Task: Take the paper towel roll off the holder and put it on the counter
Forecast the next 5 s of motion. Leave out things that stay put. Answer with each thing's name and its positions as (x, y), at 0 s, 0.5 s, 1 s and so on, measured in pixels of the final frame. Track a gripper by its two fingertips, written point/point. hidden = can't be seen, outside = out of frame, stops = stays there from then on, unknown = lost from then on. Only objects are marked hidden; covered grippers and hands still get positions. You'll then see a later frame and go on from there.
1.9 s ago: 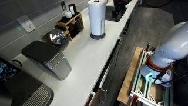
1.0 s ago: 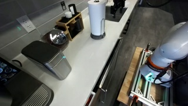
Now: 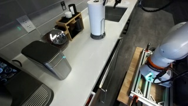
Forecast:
gripper: (113, 8)/(104, 6) (110, 6)/(101, 2) (110, 6)/(101, 2) (113, 6)/(104, 3) (115, 6)/(106, 3) (113, 6)/(104, 1) (110, 5)/outside (108, 6)/(100, 0) (107, 8)/(99, 2) stops

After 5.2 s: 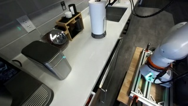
white paper towel roll: (98, 17) (98, 17) (98, 15) (98, 13) (98, 11) (98, 9) (98, 6) (98, 4) (98, 2) stops
gripper: (105, 8)/(99, 3) (105, 7)/(100, 3) (105, 5)/(100, 1) outside outside outside outside outside outside outside outside

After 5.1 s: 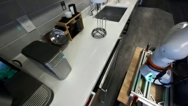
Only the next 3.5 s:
white paper towel roll: (99, 1) (100, 1) (99, 6) (98, 14) (97, 23) (97, 32) (96, 34) (96, 35)
gripper: outside outside outside outside (100, 6)/(97, 4) (100, 18)/(96, 17) (100, 15)/(95, 13) outside

